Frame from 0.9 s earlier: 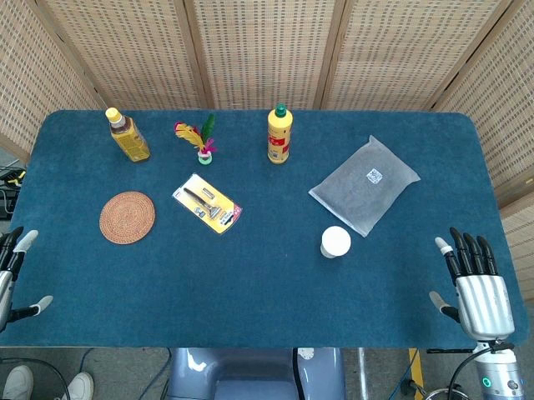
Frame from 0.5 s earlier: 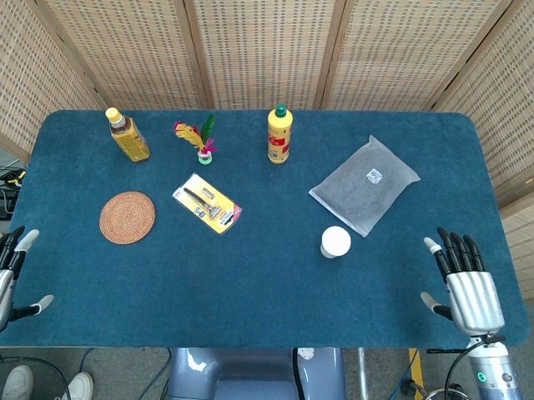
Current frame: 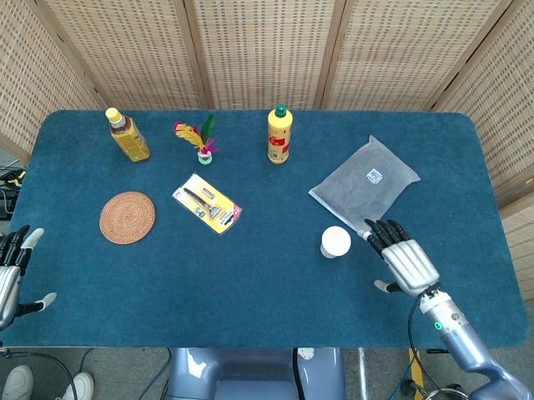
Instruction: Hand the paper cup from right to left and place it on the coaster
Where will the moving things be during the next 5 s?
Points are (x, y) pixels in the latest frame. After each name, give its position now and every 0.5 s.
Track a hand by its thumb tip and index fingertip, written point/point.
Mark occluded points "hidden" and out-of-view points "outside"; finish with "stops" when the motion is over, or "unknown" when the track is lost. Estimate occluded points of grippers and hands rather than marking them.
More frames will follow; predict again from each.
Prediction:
white paper cup: (335, 242) (335, 242) (330, 243) (298, 246) (245, 240) (220, 242) (220, 242) (220, 242) (220, 242) (221, 242) (210, 240)
left robot hand: (55, 294)/(43, 230) (58, 293)/(48, 229) (59, 292)/(49, 228) (60, 290)/(50, 227) (59, 288)/(49, 225) (60, 287)/(51, 223) (68, 282)/(61, 220) (102, 258)/(110, 198) (179, 261)/(207, 212) (204, 259)/(228, 222) (205, 255)/(222, 224)
right robot hand: (376, 283)/(360, 232) (355, 266)/(340, 218) (333, 263)/(320, 225) (300, 262)/(285, 230) (250, 256)/(233, 225) (235, 255)/(217, 221) (283, 240)/(257, 193) (373, 249)/(356, 197) (406, 274)/(401, 219) (410, 271)/(408, 216) (410, 270)/(410, 214)

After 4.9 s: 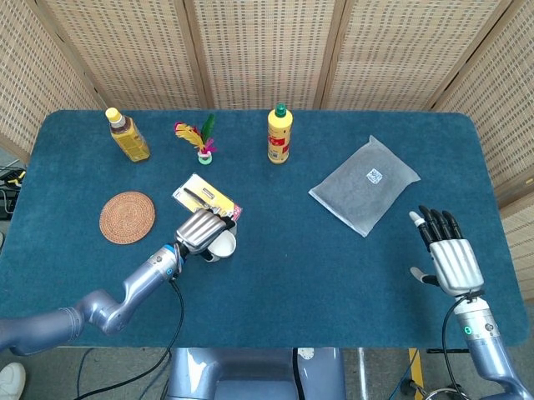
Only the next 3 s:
white paper cup: (222, 243) (160, 229) (110, 217) (111, 213) (116, 209) stops
left robot hand: (217, 258)/(235, 227) (158, 244)/(170, 211) (110, 232)/(118, 198) (111, 229)/(118, 195) (113, 223)/(120, 173) (80, 249)/(74, 191) (56, 270)/(39, 210)
right robot hand: (411, 269)/(411, 213) (406, 271)/(404, 216) (401, 273)/(397, 218) (400, 274)/(397, 219) (400, 274)/(398, 219) (406, 273)/(403, 219) (410, 273)/(406, 218)

